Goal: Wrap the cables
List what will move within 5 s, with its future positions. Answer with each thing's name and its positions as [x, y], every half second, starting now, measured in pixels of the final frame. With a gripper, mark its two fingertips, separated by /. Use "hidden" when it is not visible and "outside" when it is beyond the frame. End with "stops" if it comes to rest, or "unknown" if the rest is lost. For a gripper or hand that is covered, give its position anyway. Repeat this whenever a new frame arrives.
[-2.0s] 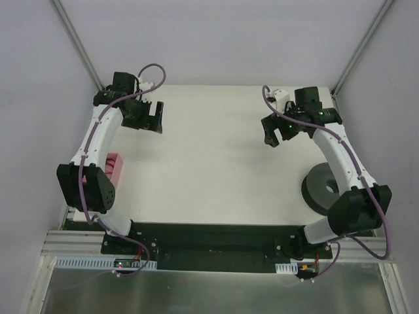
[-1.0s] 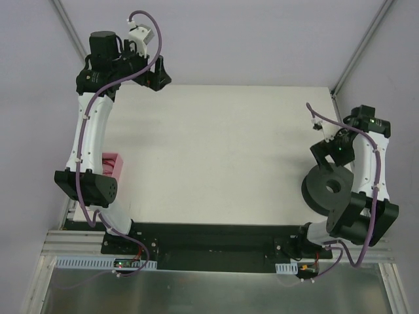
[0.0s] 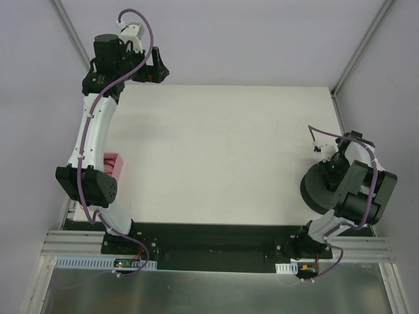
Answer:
dark grey spool: [325, 188] [283, 177] [241, 166] [224, 162] stops
robot's left gripper: [145, 67]/[168, 71] [124, 99]/[146, 96] [106, 125]/[130, 122] [107, 130]/[130, 126] [102, 135]/[126, 137] [84, 169]/[107, 171] [84, 180]/[100, 181] [75, 189]/[88, 187] [76, 203]/[89, 198] [88, 201]/[89, 200] [82, 166]/[83, 165]
robot's right gripper: [328, 190]/[330, 189] [285, 168]/[287, 167] [228, 163]/[229, 161] [217, 155]/[218, 152] [221, 138]/[230, 124] [226, 137]/[236, 124] [209, 140]/[215, 126] [202, 137]/[210, 122] [181, 138]/[188, 123] [171, 135]/[178, 122] [145, 136]/[152, 121]

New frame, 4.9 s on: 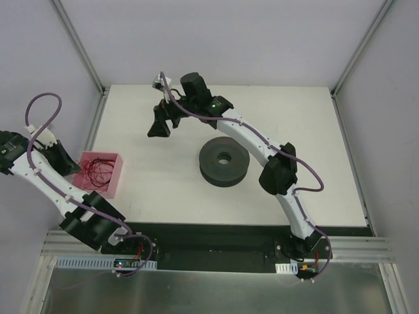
thin red wire: [95, 172] [97, 172] [97, 171] [98, 171] [98, 171] [99, 171] [99, 170] [101, 167] stops
robot's left gripper: [79, 168]/[80, 167] [94, 158]/[95, 158] [104, 151]/[105, 150] [108, 149]/[109, 148] [110, 148]/[110, 147] [112, 149]/[113, 147] [101, 150]/[121, 150] [99, 146]/[117, 155] [86, 134]/[102, 142] [96, 137]/[110, 145] [98, 143]/[102, 145]
robot's right gripper: [148, 135]/[155, 121] [121, 143]/[126, 128] [108, 161]/[112, 147] [109, 165]/[115, 148] [109, 167]/[115, 150] [113, 155]/[113, 155] [114, 152]/[114, 152] [112, 144]/[112, 144] [113, 143]/[113, 143] [111, 142]/[111, 142] [110, 140]/[110, 140]

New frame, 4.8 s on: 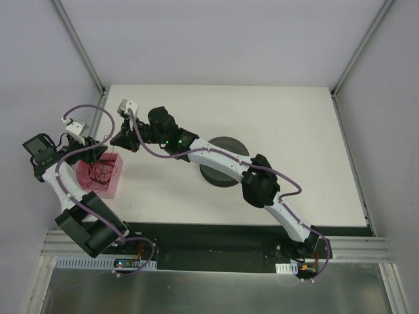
thin red wire: [101, 167] [103, 164] [103, 160] [104, 157] [104, 154] [104, 151] [105, 145] [106, 139] [107, 133] [110, 123] [114, 111]
thin black wire: [101, 170] [101, 168] [101, 166] [101, 165] [101, 164] [101, 163] [101, 161] [101, 158] [101, 156] [101, 154] [101, 151]
robot's left gripper: [98, 140]/[106, 144] [92, 151]/[96, 153] [89, 160]/[91, 161] [89, 164]/[92, 164] [77, 153]/[93, 157] [91, 132]/[106, 138] [91, 128]/[100, 129] [90, 146]/[97, 147] [91, 157]/[97, 157] [85, 167]/[92, 166] [82, 170]/[89, 169]
robot's right gripper: [111, 142]/[111, 142] [111, 134]/[111, 134] [111, 122]/[111, 122] [113, 113]/[113, 113] [112, 105]/[112, 105] [111, 107]/[111, 107] [110, 108]/[110, 108] [109, 95]/[109, 94] [114, 74]/[114, 74] [120, 59]/[120, 59] [130, 41]/[130, 40]

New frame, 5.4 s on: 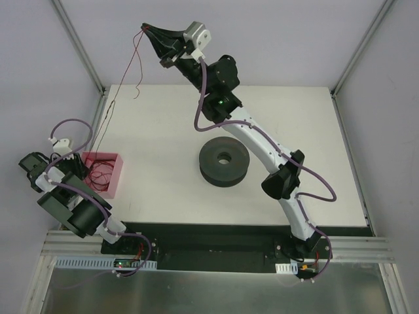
thin red wire: [118, 101] [123, 92] [131, 82] [147, 72] [163, 64] [180, 64] [222, 73] [266, 83] [268, 85] stops
thin black wire: [100, 149] [97, 169] [96, 169] [95, 169] [94, 171] [94, 170] [100, 170] [106, 173] stops
robot's left gripper: [80, 169]/[87, 169] [79, 171]/[85, 170] [75, 168]/[81, 168] [73, 169]/[81, 168] [73, 170]/[80, 169] [72, 170]/[80, 169] [74, 166]/[82, 166] [74, 164]/[86, 164] [75, 132]/[94, 135] [132, 162]/[142, 172] [132, 178]/[138, 186]
robot's right gripper: [144, 24]/[144, 24] [158, 17]/[158, 17] outside outside outside outside outside outside outside outside outside

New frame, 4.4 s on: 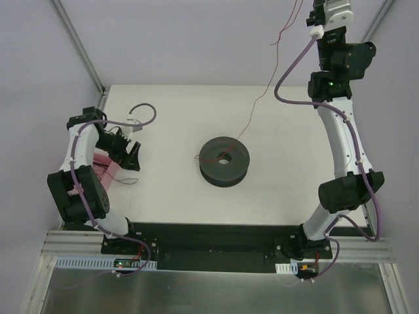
thin red wire: [268, 86] [267, 86] [266, 86] [261, 86] [261, 86] [263, 86] [262, 86] [262, 87] [263, 90] [265, 94] [266, 98]
thin black wire: [108, 175] [108, 175] [106, 176] [101, 177] [101, 177] [94, 173] [92, 174] [92, 174] hidden [88, 173] [88, 173]
robot's left gripper: [129, 157]/[140, 168] [133, 175]/[140, 185] [130, 178]/[131, 179] [127, 184]/[134, 196] [129, 187]/[131, 190] [108, 157]/[109, 158] [76, 174]/[97, 183] [129, 120]/[144, 134] [173, 126]/[184, 130] [181, 162]/[192, 156] [187, 166]/[196, 158]

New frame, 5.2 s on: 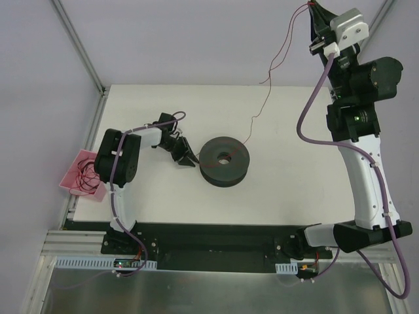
thin red wire: [266, 99] [264, 119] [268, 142] [278, 155] [280, 163] [280, 165] stops
robot's left gripper: [196, 164]/[199, 161] [191, 124]/[192, 124] [229, 61]/[230, 62] [240, 95]/[241, 96] [247, 94]/[247, 95] [244, 101]/[244, 102] [244, 99]/[244, 100] [244, 102]/[244, 103] [237, 102]/[238, 115] [217, 79]/[218, 89] [225, 104]/[227, 110]
robot's right gripper: outside [350, 47]/[350, 47] [312, 129]/[333, 123] [272, 99]/[282, 90] [253, 96]/[256, 92] [251, 98]/[255, 92] [247, 106]/[249, 102] [243, 96]/[243, 96] [244, 93]/[244, 93] [240, 99]/[241, 99] [228, 106]/[228, 106]

